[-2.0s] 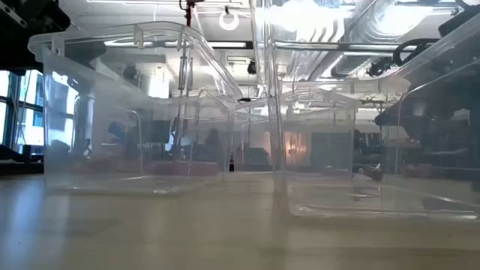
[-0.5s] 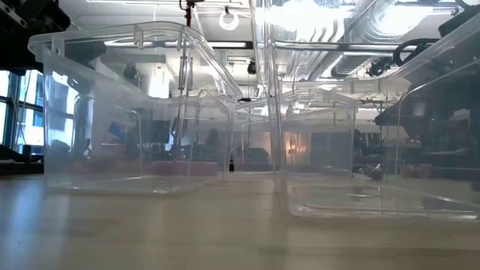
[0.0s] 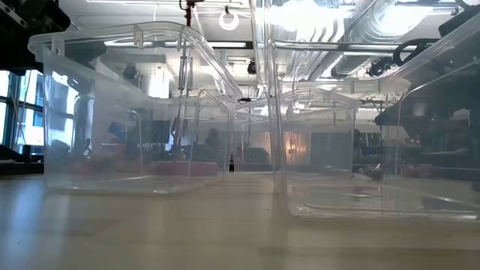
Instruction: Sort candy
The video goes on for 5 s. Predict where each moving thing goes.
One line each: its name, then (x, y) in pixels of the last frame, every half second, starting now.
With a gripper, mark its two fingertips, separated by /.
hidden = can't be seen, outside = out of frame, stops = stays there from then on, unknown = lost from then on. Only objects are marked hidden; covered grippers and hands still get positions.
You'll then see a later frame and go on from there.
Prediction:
robot's left gripper: (105, 49)/(105, 49) outside outside outside outside outside outside outside outside outside (149, 18)/(149, 16)
robot's right gripper: (373, 121)/(373, 121) (373, 121)/(373, 121) (373, 121)/(373, 121) (366, 23)/(366, 23) outside outside outside outside/(311, 2) outside/(313, 6) stops

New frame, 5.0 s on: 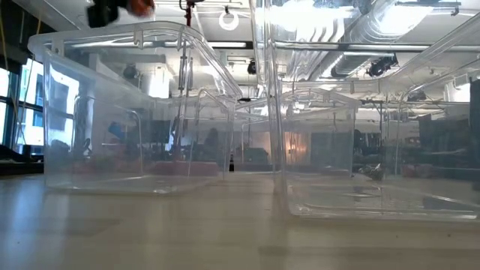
red wrapped candy: (140, 6) (207, 153) (205, 161) (203, 169) stops
red wrapped candy: hidden hidden hidden hidden hidden hidden hidden hidden (120, 54) (162, 169) (163, 171)
robot's left gripper: (149, 18)/(149, 16) (148, 39)/(144, 14) outside outside outside outside outside outside (139, 44)/(139, 42) (78, 0)/outside outside
robot's right gripper: outside/(313, 6) outside/(313, 6) outside/(313, 6) outside/(313, 6) outside/(315, 11) stops

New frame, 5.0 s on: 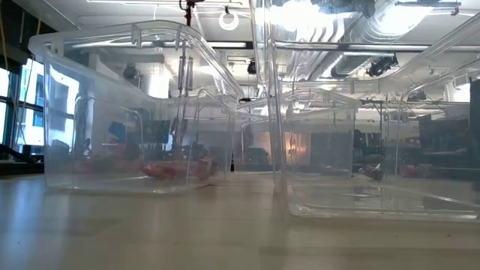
gold foil candy: hidden hidden hidden hidden hidden hidden hidden hidden hidden (439, 191) (421, 191)
robot's left gripper: outside outside outside outside outside outside outside outside (294, 2)/(294, 1) outside outside
robot's right gripper: (312, 3)/(317, 14) (314, 8)/(319, 18) (314, 10)/(319, 20) (308, 28)/(314, 36) (309, 30)/(315, 37) (309, 34)/(315, 40) (315, 4)/(319, 16) outside outside outside outside

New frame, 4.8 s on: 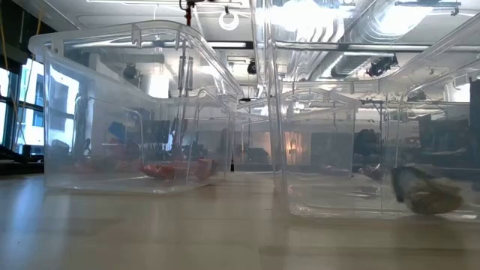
clear plastic bin: (377, 116) (375, 115) (373, 114) (370, 113) (362, 113) (356, 114) (358, 115) (341, 99) (339, 94) (333, 97) (309, 95)
gold foil candy: (427, 192) (413, 189) (398, 185) (386, 182) (375, 183) (360, 188) (363, 188) (312, 184) (271, 179) (248, 182) (232, 180)
gold foil candy: hidden hidden hidden hidden hidden (449, 185) (450, 185) (449, 184) (446, 180) (428, 165) (289, 147)
robot's left gripper: outside outside outside (138, 1)/outside (137, 25)/(132, 6) (135, 34)/(131, 16) (126, 51)/(122, 35) (120, 60)/(116, 46) stops
robot's right gripper: outside outside/(475, 12) outside outside outside/(459, 198) outside (469, 93)/(466, 96) outside/(439, 167) (461, 207)/(422, 191) (411, 137)/(409, 137) (325, 45)/(324, 50)

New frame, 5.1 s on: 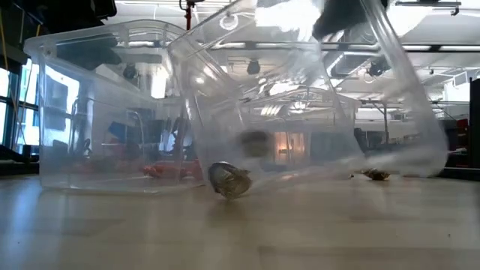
clear plastic bin: (131, 110) (119, 110) (117, 110) (116, 110) (122, 112) (120, 113) (130, 113) (149, 113) stops
clear plastic bin: (304, 94) (257, 99) (261, 102) (263, 103) stops
red wrapped candy: (201, 169) (186, 169) (182, 169) (180, 169) (178, 168) (163, 153) (168, 153) (186, 167) stops
red wrapped candy: (163, 171) (151, 171) (151, 171) (151, 171) (154, 171) (137, 159) (143, 159) (168, 169) stops
gold foil candy: (229, 180) (289, 181) (306, 187) (313, 189) stops
gold foil candy: (255, 143) (191, 189) (192, 174) (192, 168) (193, 168) (181, 157) (189, 156) (211, 165) stops
robot's left gripper: (119, 62)/(115, 47) (135, 39)/(130, 23) outside outside outside outside outside outside outside outside outside
robot's right gripper: (311, 30)/(310, 37) (249, 12)/(249, 22) outside/(283, 9) (307, 9)/(307, 17) stops

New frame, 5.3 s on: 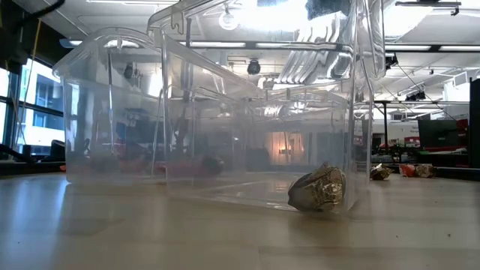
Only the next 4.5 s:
robot's left gripper: outside outside outside outside (237, 5)/outside outside outside outside outside outside

